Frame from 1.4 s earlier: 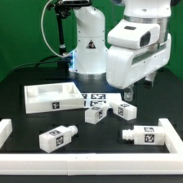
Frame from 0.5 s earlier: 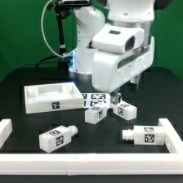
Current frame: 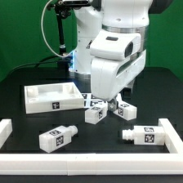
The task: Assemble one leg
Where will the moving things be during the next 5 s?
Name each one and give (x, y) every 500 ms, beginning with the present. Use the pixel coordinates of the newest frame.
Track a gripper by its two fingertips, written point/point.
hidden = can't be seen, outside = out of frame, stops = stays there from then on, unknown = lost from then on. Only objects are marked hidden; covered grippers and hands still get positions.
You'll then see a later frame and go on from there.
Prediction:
white table leg with tags: (145, 135) (145, 135) (145, 136) (144, 136) (148, 121) (152, 106) (155, 96) (156, 104) (156, 106) stops
gripper: (114, 108)/(126, 96) (129, 127)/(138, 114) (139, 143)/(146, 129) (140, 140)/(144, 132) (146, 98)/(151, 94) (149, 95)/(154, 91) (151, 100)/(155, 97) (150, 104)/(155, 100) (135, 94)/(147, 87) (119, 105)/(133, 98) (120, 115)/(133, 106)

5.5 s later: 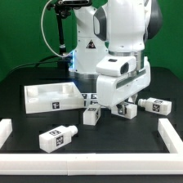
white table leg with tags: (123, 110) (120, 100) (122, 100) (123, 100) stops
white table leg with tags: (92, 115) (92, 115) (92, 115) (92, 115) (92, 115) (92, 115) (92, 115) (92, 115) (91, 115) (92, 108) (94, 93)
gripper: (124, 113)/(129, 109) (120, 104)/(126, 100) (124, 104)/(130, 101) (115, 103)/(128, 95) (105, 95)/(121, 88) (94, 94)/(114, 89) (81, 98)/(105, 93) (80, 110)/(105, 106) (78, 118)/(103, 114) (86, 112)/(98, 111) (89, 96)/(99, 94)

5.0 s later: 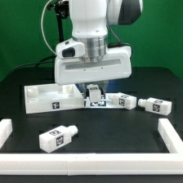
white table leg with tags: (94, 93) (97, 99) (99, 103) stops
white square tabletop: (53, 97) (53, 97) (53, 97) (53, 97) (53, 97) (53, 97) (53, 97) (53, 97) (51, 97) (50, 97) (57, 86)
gripper: (89, 96)/(99, 94) (94, 103)/(104, 102) (94, 106)/(104, 105) (75, 85)/(98, 81) (54, 79)/(77, 74) (34, 84)/(58, 79) (11, 91)/(34, 87) (9, 98)/(31, 94) (11, 100)/(29, 97) (19, 98)/(21, 98) (28, 86)/(30, 86)

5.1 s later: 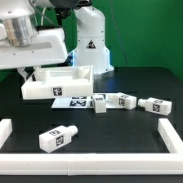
white square tabletop: (59, 83) (102, 97) (110, 105) (118, 114) (126, 122) (130, 136) (130, 138) stops
gripper: (30, 82)/(32, 82) (63, 93)/(66, 93) (62, 95)/(65, 95) (83, 112)/(86, 112) (85, 120)/(88, 120) (89, 134)/(92, 134) (89, 137)/(91, 137) (83, 134)/(99, 133) (77, 108)/(105, 107) (87, 103)/(115, 101) (94, 98)/(121, 96)

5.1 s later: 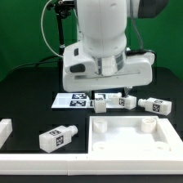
white table leg with tags: (99, 104) (99, 104) (99, 104) (99, 104) (99, 104) (102, 100) (107, 95) (114, 89) (127, 79) (141, 86) (156, 94)
gripper: (95, 98)/(121, 95) (88, 95)/(113, 93) (88, 98)/(112, 96) (89, 100)/(112, 98) (90, 104)/(112, 104) (96, 104)/(106, 104) (104, 87)/(116, 86) (107, 87)/(119, 87) (120, 76)/(134, 75) (124, 80)/(138, 79) (157, 87)/(172, 86)

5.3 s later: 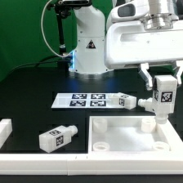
white table leg with tags: (164, 98) (163, 108) (163, 117) (164, 125) (165, 127) (167, 128) (168, 129) (167, 128) (165, 128) (163, 128) (162, 127)
gripper: (156, 88)/(172, 86) (153, 99)/(168, 99) (155, 111)/(170, 110) (156, 117)/(171, 115) (157, 119)/(172, 117) (155, 119)/(173, 118) (157, 114)/outside (151, 117)/outside (147, 120)/outside (156, 119)/(173, 119) (153, 117)/(167, 121)

